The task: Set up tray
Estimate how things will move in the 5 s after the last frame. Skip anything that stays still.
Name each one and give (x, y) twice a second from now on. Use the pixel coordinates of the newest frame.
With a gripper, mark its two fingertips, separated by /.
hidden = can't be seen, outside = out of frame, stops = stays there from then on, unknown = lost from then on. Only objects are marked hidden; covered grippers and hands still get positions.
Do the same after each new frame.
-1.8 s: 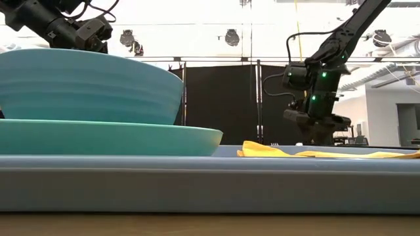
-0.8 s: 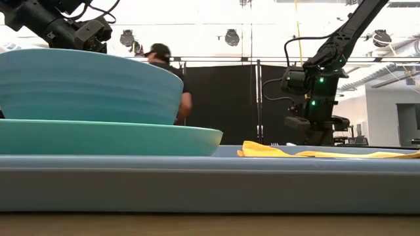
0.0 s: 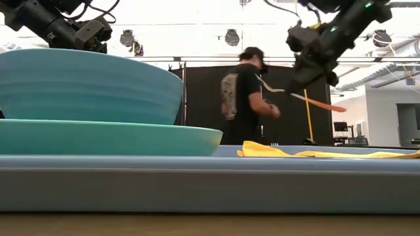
spoon with orange handle: (300, 96) (337, 85) (349, 90) (277, 127) (276, 131) (288, 132) (297, 135) (305, 138) (312, 152) (314, 155) (314, 155)
robot's left gripper: (125, 82)/(126, 79) (125, 82)/(126, 79) (125, 82)/(126, 79) (128, 77)/(129, 74) (127, 79)/(128, 76) (127, 79)/(128, 77) (127, 80)/(128, 77) (125, 81)/(127, 79) (125, 81)/(127, 79) (125, 81)/(127, 78) (151, 60)/(152, 55)
robot's right gripper: (288, 90)/(288, 90) (314, 83)/(314, 83) (379, 89)/(379, 89) (250, 126)/(251, 126) (257, 114)/(257, 114) (282, 124)/(282, 124) (290, 126)/(290, 126) (297, 129)/(297, 129) (296, 130)/(301, 133) (260, 75)/(262, 76) (282, 34)/(282, 34)

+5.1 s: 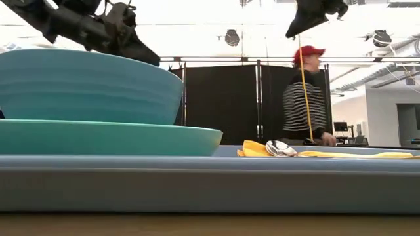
fork with orange handle: hidden hidden hidden hidden hidden hidden hidden hidden hidden (294, 60) (266, 96)
robot's left gripper: (160, 62)/(160, 57) (155, 69)/(156, 66) (141, 57)/(142, 54) (138, 63)/(139, 59) stops
robot's right gripper: (289, 31)/(289, 31) (305, 86)/(305, 86) (299, 130)/(300, 131) (299, 130)/(307, 129) (278, 133)/(288, 134) (289, 147)/(300, 146) (290, 151)/(295, 151) (278, 142)/(278, 142) (264, 66)/(264, 66) (270, 67)/(270, 67) (252, 95)/(253, 96)

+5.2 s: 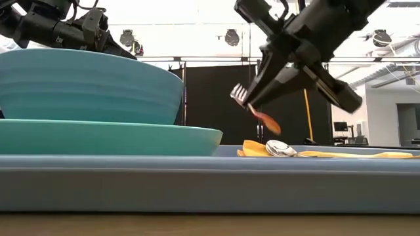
fork with orange handle: (255, 111) (265, 121) (283, 136) (284, 142) (284, 149) (285, 154) stops
robot's left gripper: (138, 63)/(139, 58) (137, 64)/(138, 60) (137, 64)/(138, 60) (137, 64)/(138, 60) (137, 64)/(138, 60) (137, 65)/(138, 61) (128, 51)/(126, 46) (115, 70)/(114, 65) (112, 67)/(109, 62) (110, 65)/(107, 59) (110, 64)/(106, 59)
robot's right gripper: (247, 100)/(248, 100) (265, 112)/(265, 112) (275, 128)/(276, 128) (283, 142)/(283, 142) (279, 145)/(280, 145) (243, 120)/(254, 131) outside outside (360, 4)/(354, 9) (379, 9)/(367, 16) (347, 42)/(342, 45)

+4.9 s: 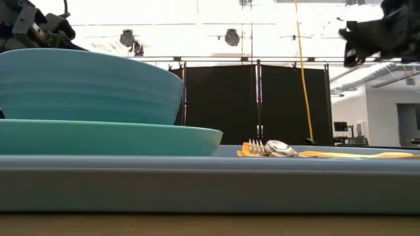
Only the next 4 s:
robot's right gripper: (356, 27)/(348, 32) (337, 46)/(335, 48) stops

